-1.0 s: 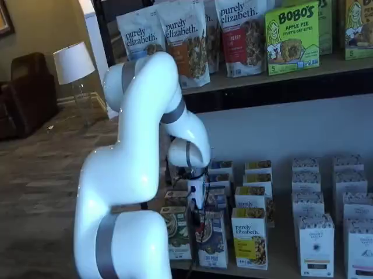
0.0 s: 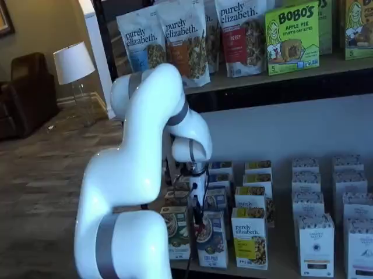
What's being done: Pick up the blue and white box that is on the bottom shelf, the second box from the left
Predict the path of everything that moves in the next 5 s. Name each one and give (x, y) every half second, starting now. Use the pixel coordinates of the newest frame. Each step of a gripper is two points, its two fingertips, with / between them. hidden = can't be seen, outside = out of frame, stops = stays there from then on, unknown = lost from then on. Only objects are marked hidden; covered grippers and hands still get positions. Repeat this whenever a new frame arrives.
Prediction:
gripper: (199, 221)/(204, 206) (201, 218)/(205, 203) (202, 220)/(207, 205) (203, 225)/(207, 210) (204, 230)/(208, 215) (205, 231)/(209, 219) (205, 232)/(209, 220) (206, 233)/(209, 221) (206, 232)/(209, 223) (205, 232)/(207, 224) (202, 232)/(205, 223)

